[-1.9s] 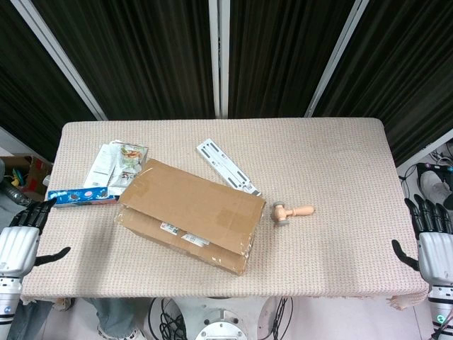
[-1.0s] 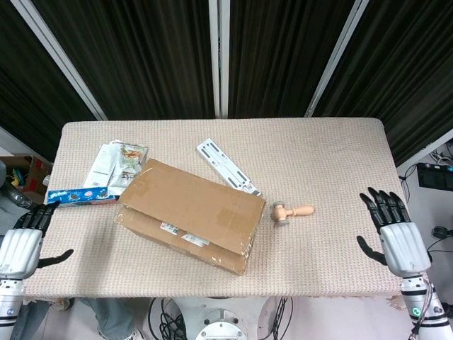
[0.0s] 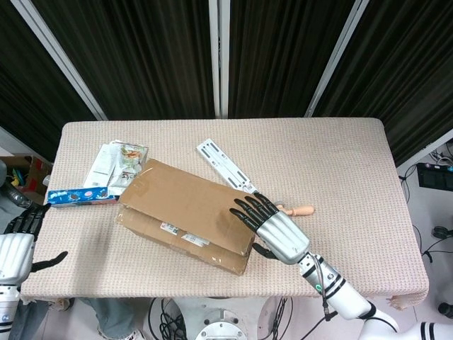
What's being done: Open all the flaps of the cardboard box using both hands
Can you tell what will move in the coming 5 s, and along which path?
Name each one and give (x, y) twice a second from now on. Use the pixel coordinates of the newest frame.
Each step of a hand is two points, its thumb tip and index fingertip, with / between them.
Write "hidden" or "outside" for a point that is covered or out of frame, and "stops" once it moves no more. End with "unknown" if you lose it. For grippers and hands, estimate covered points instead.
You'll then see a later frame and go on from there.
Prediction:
left robot hand: (67, 252)/(50, 204) (61, 252)/(43, 203) (64, 248)/(46, 199) (78, 240)/(65, 189) (121, 221)/(122, 170) (178, 216)/(186, 177) (213, 216)/(215, 192) (215, 215)/(215, 195) (214, 215)/(213, 196) (207, 215)/(208, 192) (187, 218)/(191, 188)
right robot hand: (253, 244)/(230, 209) (248, 231)/(225, 193) (269, 190)/(255, 152) (308, 169)/(304, 128) (357, 170)/(366, 127) (384, 183)/(398, 142) (392, 189)/(407, 148) (394, 189)/(414, 149) (394, 190)/(415, 149) (392, 190)/(413, 150) (382, 189)/(401, 150)

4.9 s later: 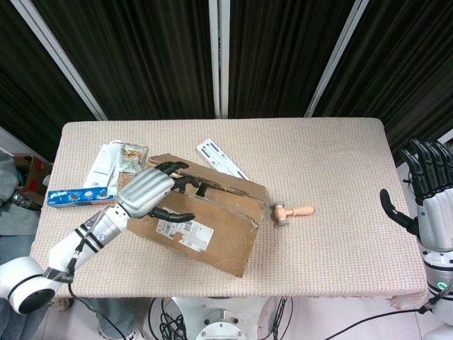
brown cardboard box: (192, 215) (192, 215) (190, 220) (189, 222) (190, 221) (190, 221) (189, 221) (187, 219) (185, 218) (183, 217) (181, 216)
left robot hand: (195, 216)/(198, 187) (155, 225)/(161, 193) (128, 227)/(137, 194) (156, 225)/(165, 192) (193, 227)/(202, 184) (200, 228)/(216, 178) (187, 228)/(214, 181) (179, 227)/(209, 181) (160, 211)/(191, 166) (136, 184)/(156, 137) (115, 167)/(119, 120)
right robot hand: (383, 189)/(403, 150) (378, 190)/(396, 150) (375, 190)/(391, 151) (385, 189)/(404, 149) (403, 191)/(429, 149) (413, 193)/(441, 150) (408, 193)/(433, 151) (403, 196)/(425, 154) (403, 196)/(425, 153) (401, 194)/(424, 152) (392, 193)/(411, 153)

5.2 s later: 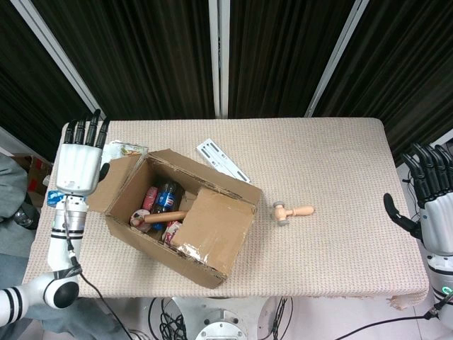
brown cardboard box: (180, 216) (180, 216) (180, 216) (180, 216) (180, 216) (183, 217) (190, 220) (190, 220) (192, 220) stops
left robot hand: (108, 164)/(108, 118) (87, 207)/(61, 153) (49, 259)/(24, 206) (35, 264)/(13, 212) (29, 266)/(6, 214) (30, 264)/(7, 213) (33, 262)/(12, 210) (42, 259)/(22, 205) (50, 257)/(32, 203) (56, 258)/(39, 205) (57, 260)/(40, 207)
right robot hand: (386, 193)/(403, 154) (333, 195)/(322, 160) (241, 202)/(213, 179) (195, 213)/(175, 204) (191, 218)/(177, 212) (194, 217)/(184, 213) (201, 208)/(199, 207) (212, 209)/(218, 212) (241, 224)/(242, 219) (296, 235)/(290, 237) (357, 229)/(333, 197)

